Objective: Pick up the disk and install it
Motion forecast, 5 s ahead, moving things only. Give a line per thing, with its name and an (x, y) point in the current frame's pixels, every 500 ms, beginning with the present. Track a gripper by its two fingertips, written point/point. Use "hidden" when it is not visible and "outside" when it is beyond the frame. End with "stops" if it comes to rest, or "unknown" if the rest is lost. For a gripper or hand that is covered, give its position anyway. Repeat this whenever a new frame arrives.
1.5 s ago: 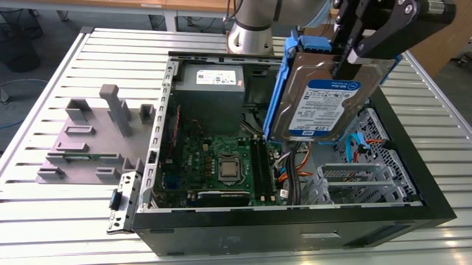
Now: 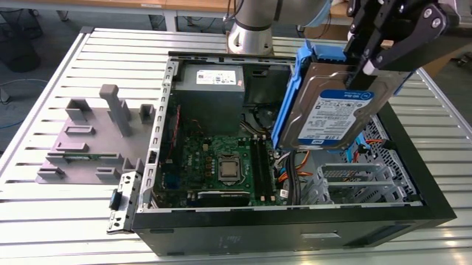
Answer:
hard disk in blue caddy: (335, 100) (338, 106) (340, 109) (341, 110) (355, 111) (372, 111) (385, 111) (395, 112) (399, 114) (402, 116) (404, 118)
gripper: (343, 71)/(350, 88) (347, 78)/(354, 96) (348, 81)/(355, 99) (349, 81)/(357, 99) (365, 82)/(373, 100) (385, 83)/(394, 101) (403, 84)/(413, 102) (413, 85)/(424, 102) (414, 85)/(425, 103) (422, 86)/(433, 103) (421, 90)/(432, 108)

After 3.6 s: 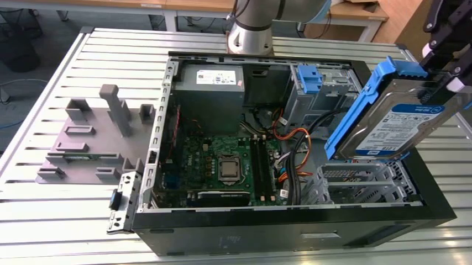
hard disk in blue caddy: (398, 112) (400, 114) (402, 116) (405, 118) (404, 121) (402, 125) (399, 128) (397, 131) (395, 133) (394, 134) (392, 135)
gripper: (413, 85)/(424, 102) (415, 85)/(426, 103) (423, 86)/(435, 103) (421, 92)/(432, 109) (418, 97)/(429, 114) (413, 102)/(423, 119) (412, 104)/(422, 122) (411, 108)/(421, 125) (408, 111)/(417, 128) stops

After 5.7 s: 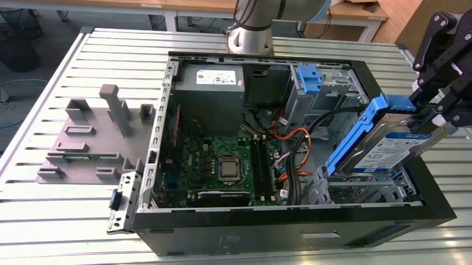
hard disk in blue caddy: (391, 136) (390, 137) (390, 137) (389, 138) (387, 140) (386, 141) (383, 143) (380, 146) (377, 149) (374, 152) (371, 156)
gripper: (405, 114)/(414, 131) (405, 114)/(414, 132) (403, 116)/(412, 133) (402, 117)/(411, 134) (400, 119)/(409, 136) (400, 119)/(408, 136) (397, 122)/(405, 139) (393, 127)/(401, 143) (389, 131)/(397, 147) (385, 135)/(392, 152) (382, 140)/(389, 156)

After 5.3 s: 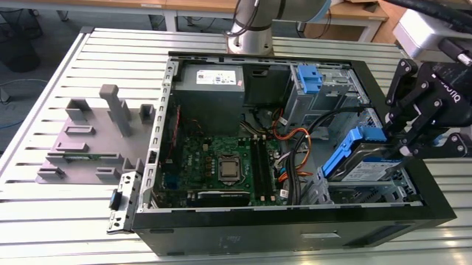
hard disk in blue caddy: (369, 158) (366, 161) (362, 164) (359, 168) (357, 170) (355, 171) (354, 172) (352, 175) (350, 177) (348, 179) (347, 181)
gripper: (380, 142)/(387, 158) (377, 146)/(383, 162) (373, 150)/(380, 166) (370, 154)/(376, 169) (368, 157)/(373, 172) (367, 157)/(373, 173) (364, 160)/(370, 175) (362, 162)/(368, 177) (362, 160)/(368, 179) stops

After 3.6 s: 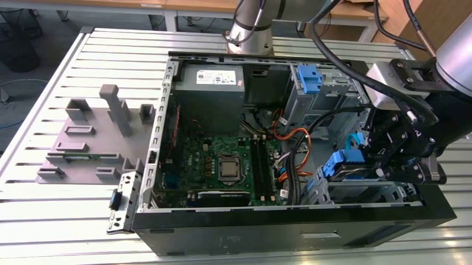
hard disk in blue caddy: (352, 175) (350, 177) (348, 180) (346, 182) (344, 184) stops
gripper: (363, 162)/(368, 177) (362, 160)/(369, 179) (361, 158)/(369, 181) (359, 160)/(367, 183) (358, 160)/(367, 183) (358, 160)/(366, 183) (358, 160)/(366, 183) (359, 158)/(368, 181) (363, 155)/(371, 178) (365, 152)/(374, 175) (366, 150)/(376, 174)

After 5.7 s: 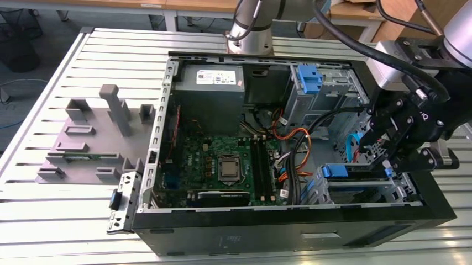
gripper: (364, 146)/(373, 169) (362, 145)/(371, 167) (361, 143)/(369, 165) (362, 143)/(370, 165) (360, 145)/(369, 167) (360, 145)/(368, 167) (360, 145)/(368, 167) (361, 148)/(367, 165) (362, 153)/(365, 160) stops

